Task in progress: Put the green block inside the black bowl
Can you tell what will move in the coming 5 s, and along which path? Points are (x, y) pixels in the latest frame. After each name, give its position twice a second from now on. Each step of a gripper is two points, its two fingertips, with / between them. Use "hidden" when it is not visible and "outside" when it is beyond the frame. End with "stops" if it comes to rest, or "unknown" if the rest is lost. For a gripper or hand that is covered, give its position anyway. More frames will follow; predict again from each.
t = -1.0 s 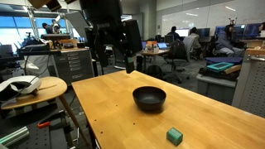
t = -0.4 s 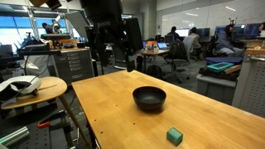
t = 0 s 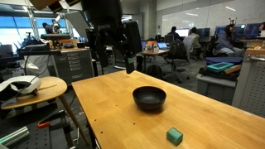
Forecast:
green block: (175, 137) (175, 137) (175, 137) (175, 137) (175, 137) (175, 137) (175, 137) (175, 136) (175, 131) (166, 114) (153, 94)
gripper: (130, 72)/(106, 68) (137, 79)/(114, 73) (151, 90)/(129, 83) (161, 102)/(140, 93) (172, 121)/(150, 108) (182, 134)/(159, 119) (187, 144)/(164, 128) (181, 141)/(170, 133) (182, 136)/(171, 129) (174, 118)/(163, 113) (160, 96)/(150, 94)

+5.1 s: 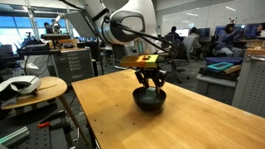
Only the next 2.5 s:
green block: (151, 92) (147, 94) (142, 96) (145, 98) (147, 101) (147, 101)
gripper: (158, 94)/(149, 93) (149, 91)/(141, 90) (147, 97)/(139, 96) (151, 98)/(143, 96) (159, 97)/(144, 94) (162, 95)/(146, 90)

